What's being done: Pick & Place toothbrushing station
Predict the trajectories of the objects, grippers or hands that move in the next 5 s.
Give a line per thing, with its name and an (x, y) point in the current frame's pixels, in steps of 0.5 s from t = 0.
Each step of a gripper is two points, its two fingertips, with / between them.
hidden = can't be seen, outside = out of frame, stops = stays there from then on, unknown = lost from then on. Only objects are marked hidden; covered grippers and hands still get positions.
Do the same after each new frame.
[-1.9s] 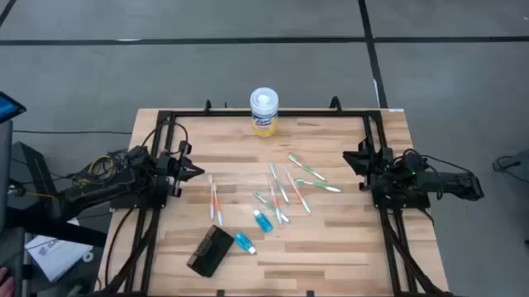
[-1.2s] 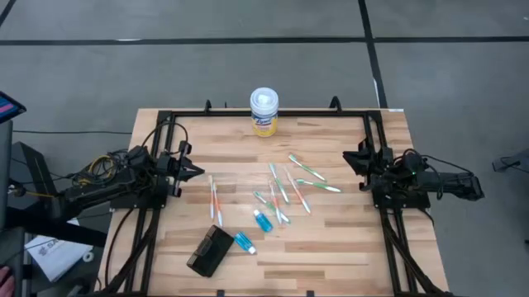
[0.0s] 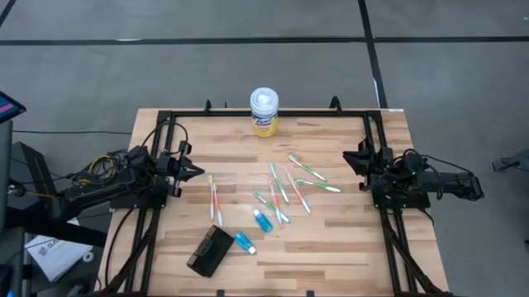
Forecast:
robot's left gripper: (205, 171)/(205, 172) (205, 171)/(205, 172) (205, 170)/(205, 171) (205, 167)/(205, 168) (201, 165)/(201, 165) (199, 162)/(199, 163) (187, 138)/(187, 139) (246, 150)/(246, 150) (258, 179)/(258, 179) (261, 224)/(260, 227) (271, 205)/(268, 219)
robot's right gripper: (342, 155)/(342, 153) (342, 155)/(342, 153) (342, 155)/(342, 153) (342, 155)/(342, 153) (342, 155)/(342, 153) (349, 151)/(349, 149) (366, 136)/(365, 134) (332, 125)/(332, 123) (335, 126)/(335, 125) (334, 133)/(334, 128) (334, 132)/(334, 127)

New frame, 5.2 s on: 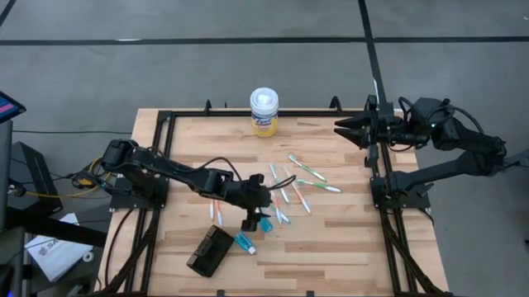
small blue mouthwash bottle: (263, 221) (263, 221) (263, 221) (263, 221) (263, 221) (263, 221) (264, 219) (265, 218) (250, 210) (224, 197) (201, 193)
robot's left gripper: (272, 203)/(270, 216) (260, 201)/(257, 210) (257, 206)/(252, 215) (260, 209)/(256, 217) (259, 209)/(255, 216) (260, 211)/(255, 218) (260, 213)/(255, 220) (260, 210)/(258, 214) (258, 196)/(257, 201) (211, 188)/(211, 192) (190, 196)/(192, 200)
robot's right gripper: (335, 129)/(335, 124) (337, 119)/(338, 114) (328, 120)/(329, 115) (326, 118)/(327, 113) (326, 117)/(326, 112) (326, 117)/(326, 111) (327, 115)/(327, 110) (327, 115)/(327, 110) (329, 112)/(329, 106) (329, 112)/(330, 105) (331, 117)/(331, 111)

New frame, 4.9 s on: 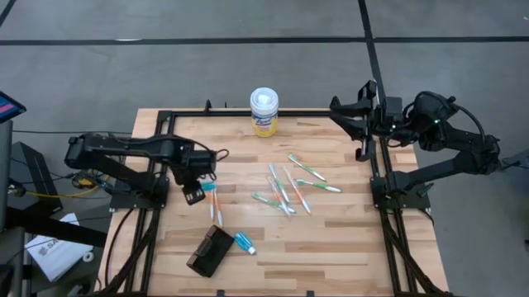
small blue mouthwash bottle: (203, 187) (191, 215) (196, 237) (202, 252) (206, 263) (207, 249) (203, 250) (200, 251) stops
robot's left gripper: (191, 190)/(193, 194) (178, 221)/(180, 225) (182, 241)/(185, 244) (190, 261)/(194, 262) (194, 266)/(199, 265) (196, 252)/(201, 251) (192, 256)/(196, 255) (189, 256)/(194, 255) stops
robot's right gripper: (330, 116)/(331, 109) (331, 122)/(331, 115) (331, 122)/(331, 115) (330, 127)/(330, 120) (330, 129)/(330, 122) (330, 130)/(329, 123) (329, 123)/(329, 116) stops

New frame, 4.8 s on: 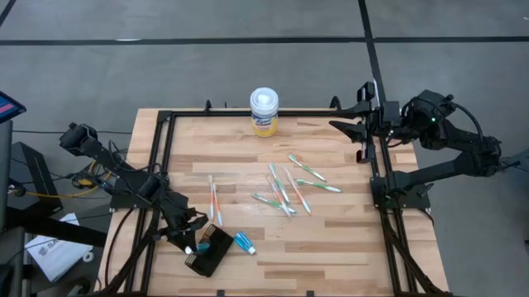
small blue mouthwash bottle: (198, 248) (198, 247) (199, 245) (200, 246) (202, 247) (203, 247) (201, 249) (202, 249) (209, 249) (217, 247) (217, 247)
robot's left gripper: (189, 253)/(193, 253) (188, 252)/(193, 251) (189, 250)/(193, 249) (193, 252)/(198, 251) (194, 252)/(198, 251) (192, 256)/(196, 255) (189, 257)/(193, 257) (194, 252)/(204, 249) (198, 249)/(207, 246) (206, 238)/(212, 235) (219, 183)/(219, 182)
robot's right gripper: (329, 121)/(330, 114) (329, 122)/(329, 115) (330, 121)/(330, 114) (331, 121)/(331, 114) (335, 122)/(335, 116) (338, 121)/(338, 114) (343, 115)/(343, 108) (341, 115)/(341, 109) (342, 115)/(342, 108) (348, 109)/(348, 102) (355, 103)/(355, 96)

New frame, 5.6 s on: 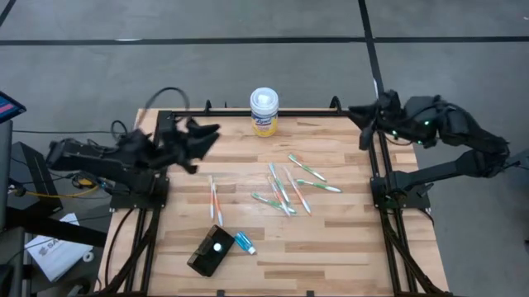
robot's left gripper: (225, 125)/(225, 133) (261, 188)/(260, 197) (265, 220)/(261, 229) (258, 240)/(253, 249) (254, 242)/(249, 250) (259, 245)/(254, 253) (246, 247)/(242, 253) (253, 244)/(247, 251) (256, 245)/(251, 252) (256, 250)/(251, 255) (254, 244)/(252, 247)
robot's right gripper: (345, 114)/(348, 110) (343, 149)/(346, 145) (352, 145)/(354, 140) (359, 138)/(360, 134) (359, 136)/(361, 132) (366, 131)/(367, 127) (370, 128)/(371, 124) stops

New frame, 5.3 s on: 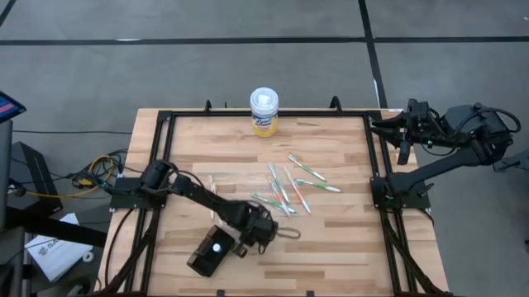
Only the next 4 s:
small blue mouthwash bottle: hidden hidden (253, 154) (250, 196) (242, 232) (232, 242) (221, 250) (216, 248) (213, 247)
robot's left gripper: (258, 234)/(255, 238) (288, 173)/(289, 178) (243, 136)/(248, 140) (250, 185)/(255, 189) (243, 219)/(247, 224) (234, 226)/(236, 230) (222, 240)/(224, 245) (219, 237)/(221, 241) (216, 238)/(218, 242)
robot's right gripper: (370, 129)/(371, 124) (370, 125)/(371, 120) (368, 124)/(369, 119) (358, 132)/(359, 127) (345, 150)/(345, 145) (337, 167)/(336, 161) (326, 176)/(325, 170) stops

